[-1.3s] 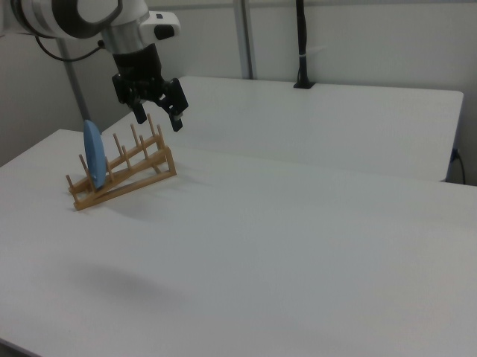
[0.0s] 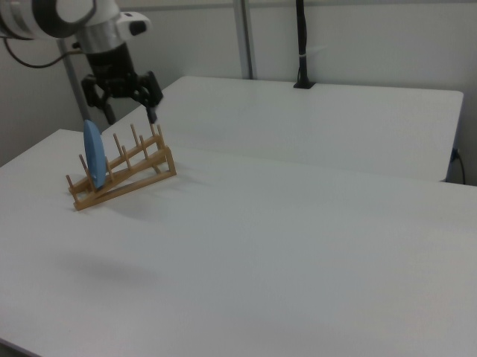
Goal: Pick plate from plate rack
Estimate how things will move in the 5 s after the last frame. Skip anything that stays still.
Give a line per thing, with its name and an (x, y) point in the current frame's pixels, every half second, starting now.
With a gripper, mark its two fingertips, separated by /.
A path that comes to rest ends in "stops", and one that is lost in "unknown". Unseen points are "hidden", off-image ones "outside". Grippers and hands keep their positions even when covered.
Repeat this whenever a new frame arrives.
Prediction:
blue plate: (95, 154) (95, 154) (95, 154) (95, 154) (95, 154) (94, 151) (90, 134) (87, 117) (99, 128) (124, 162) (160, 212)
gripper: (153, 122)/(116, 123) (106, 105)/(74, 106) (95, 126)/(72, 126) (108, 145)/(88, 145) (104, 149)/(95, 149) (101, 154)/(99, 154) (97, 144)/(96, 144) (94, 117)/(93, 117) (113, 119)/(111, 118) (153, 154)/(150, 154) (191, 224)/(189, 223)

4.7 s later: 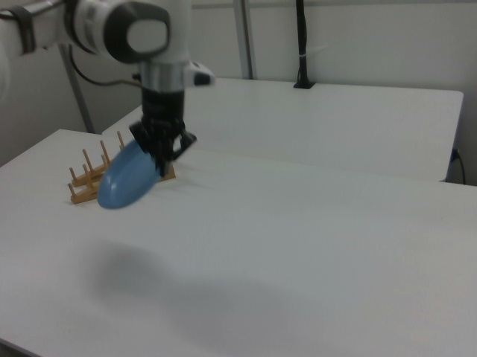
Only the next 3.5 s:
blue plate: (131, 173) (171, 227) (188, 247) (196, 256) stops
gripper: (165, 177)/(163, 176) (204, 239)/(201, 238) (219, 260)/(214, 258) (237, 261)/(208, 244) (218, 195)/(182, 180) (174, 149)/(143, 134) (180, 131)/(149, 120) (189, 128)/(159, 118)

